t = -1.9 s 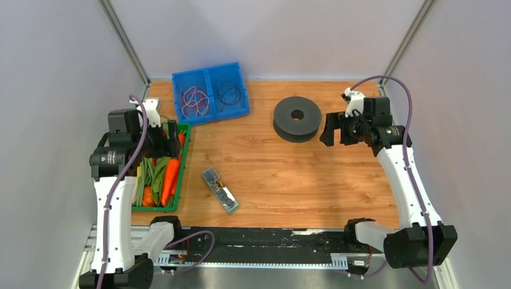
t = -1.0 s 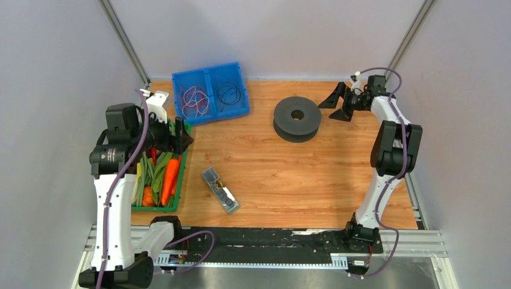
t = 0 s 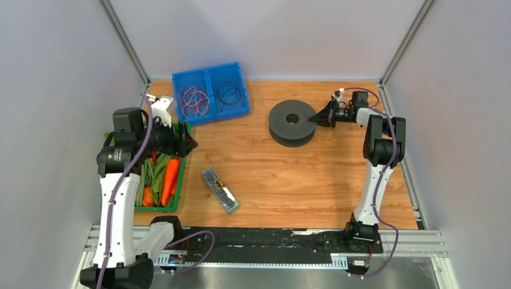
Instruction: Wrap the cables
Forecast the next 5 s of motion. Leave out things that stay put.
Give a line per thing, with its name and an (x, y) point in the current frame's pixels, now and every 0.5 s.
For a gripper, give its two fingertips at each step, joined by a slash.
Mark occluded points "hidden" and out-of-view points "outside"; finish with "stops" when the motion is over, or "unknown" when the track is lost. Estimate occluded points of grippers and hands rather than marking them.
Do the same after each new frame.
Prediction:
dark grey spool: (292, 123) (277, 152) (270, 164) stops
thin black cable: (228, 95) (228, 95) (228, 95) (228, 95) (228, 95) (228, 95) (228, 95) (225, 97) (224, 97) (224, 95) (223, 62)
robot's left gripper: (180, 138)/(197, 143) (183, 142)/(199, 146) (178, 131)/(195, 133) (186, 84)/(203, 85) (215, 84)/(224, 84) (220, 90)/(228, 89) (219, 98)/(226, 96) (219, 104)/(223, 103) (219, 99)/(219, 99) (222, 73)/(222, 73) (216, 23)/(216, 23)
robot's right gripper: (309, 121)/(309, 121) (290, 151)/(290, 151) (286, 155)/(293, 163) (305, 134)/(321, 137) (311, 134)/(329, 136) (311, 136)/(330, 138) (311, 136)/(330, 138) (312, 137)/(330, 139) (311, 137)/(330, 140) (309, 136)/(326, 137) (313, 126)/(331, 118)

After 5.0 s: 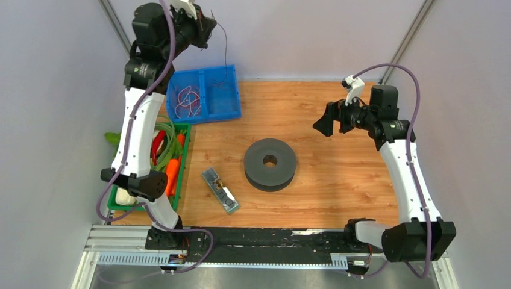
thin black cable: (223, 60) (255, 80) (252, 89) (247, 91) (261, 103) (262, 107) (264, 115) (278, 130) (297, 134) (297, 135) (302, 127)
robot's left gripper: (217, 22)/(217, 22) (231, 30)/(231, 30) (240, 52)/(240, 52) (237, 56)/(237, 56) (242, 59)/(242, 59) (242, 59)/(242, 59) (241, 55)/(241, 55) (233, 111)/(233, 111) (226, 109)/(235, 129) (263, 95)/(271, 114) (267, 122)/(267, 122)
robot's right gripper: (313, 126)/(331, 118) (301, 134)/(312, 117) (277, 147)/(288, 131) (262, 133)/(273, 131) (257, 171)/(266, 173) (260, 169)/(267, 171) (270, 181)/(273, 182) (288, 135)/(288, 135) (295, 111)/(295, 111) (291, 111)/(291, 111) (309, 82)/(309, 82)

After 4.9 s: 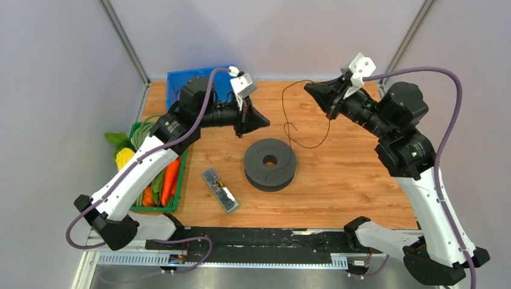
thin black cable: (301, 126) (306, 131) (310, 155) (309, 169) (303, 168) (307, 168) (301, 168) (301, 167) (300, 165) (299, 146) (302, 139)
robot's left gripper: (270, 123)/(270, 123) (267, 114)/(270, 122) (282, 132)/(281, 141) (287, 147)/(285, 155) (286, 152)/(284, 160) (286, 159)/(284, 169) (288, 160)/(286, 169) (288, 166)/(284, 176) (289, 163)/(289, 163) (285, 115)/(285, 115) (285, 93)/(285, 93)
robot's right gripper: (305, 86)/(305, 86) (310, 93)/(310, 93) (305, 120)/(305, 120) (302, 125)/(302, 125) (301, 122)/(301, 122) (300, 120)/(300, 120) (299, 118)/(299, 118) (299, 117)/(299, 117) (299, 117)/(299, 117) (314, 100)/(314, 100) (323, 122)/(336, 97)

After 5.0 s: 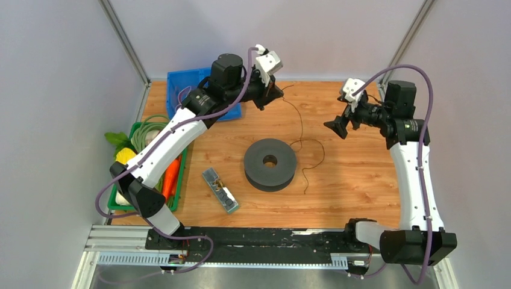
thin black cable: (303, 139) (301, 149) (304, 147) (288, 125) (292, 134) (289, 134) (285, 123) (283, 104) (271, 108) (271, 103) (271, 103)
robot's left gripper: (284, 94)/(284, 94) (275, 122)/(275, 122) (278, 106)/(278, 106) (265, 65)/(265, 65) (268, 83)/(268, 83) (263, 81)/(263, 81) (233, 73)/(233, 73) (182, 84)/(182, 84) (156, 101)/(156, 101) (153, 106)/(153, 106) (154, 108)/(154, 108)
robot's right gripper: (323, 123)/(336, 99) (305, 134)/(314, 105) (287, 136)/(297, 113) (305, 157)/(314, 138) (313, 146)/(321, 140) (307, 155)/(317, 154) (335, 126)/(335, 126) (388, 91)/(388, 91) (396, 89)/(396, 89) (403, 90)/(403, 90) (403, 91)/(403, 91)

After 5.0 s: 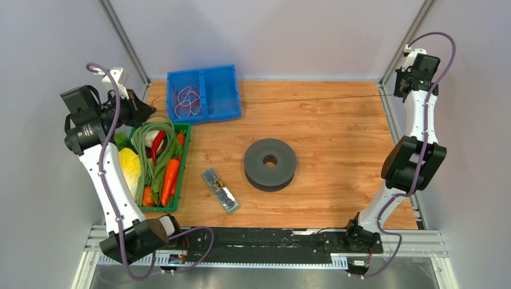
thin black cable: (271, 103) (271, 103) (271, 104) (270, 105) (270, 106) (269, 106) (276, 112) (290, 123) (292, 131) (298, 135) (299, 137)
robot's left gripper: (154, 109)/(154, 109) (155, 110)/(155, 110) (153, 112)/(153, 112) (152, 115)/(152, 115) (151, 116)/(151, 116) (150, 118)/(150, 118) (155, 117)/(155, 117) (219, 98)/(219, 98) (252, 104)/(252, 104) (248, 122)/(248, 122) (246, 130)/(246, 130)
robot's right gripper: (403, 91)/(403, 91) (402, 92)/(402, 92) (400, 92)/(400, 92) (398, 93)/(398, 93) (397, 92)/(397, 92) (395, 92)/(395, 92) (392, 91)/(392, 91) (374, 109)/(397, 105) (328, 102)/(348, 86) (261, 140)/(265, 111) (251, 138)/(255, 109)

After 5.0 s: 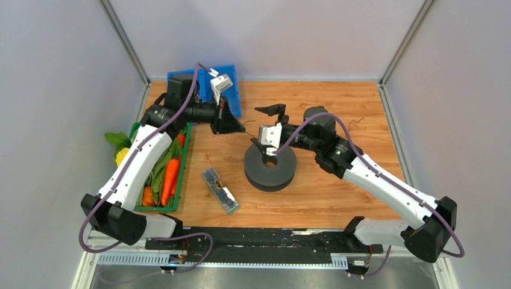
thin black cable: (299, 137) (299, 138) (299, 139) (299, 139) (299, 139) (308, 135) (318, 130) (335, 127) (340, 136) (337, 142) (328, 147)
robot's left gripper: (246, 130)/(246, 130) (246, 132)/(246, 132) (244, 136)/(244, 136) (244, 139)/(244, 139) (245, 140)/(245, 140) (244, 141)/(244, 141) (223, 124)/(235, 134) (237, 142)/(247, 143) (249, 150)/(255, 148) (259, 151)/(259, 151) (251, 157)/(251, 157)
robot's right gripper: (251, 138)/(255, 109) (249, 137)/(250, 120) (249, 137)/(248, 121) (248, 136)/(247, 125) (248, 135)/(248, 131) (249, 132)/(249, 132) (301, 98)/(301, 98) (358, 100)/(358, 100) (350, 129)/(350, 129) (352, 134)/(352, 134) (327, 127)/(327, 127)

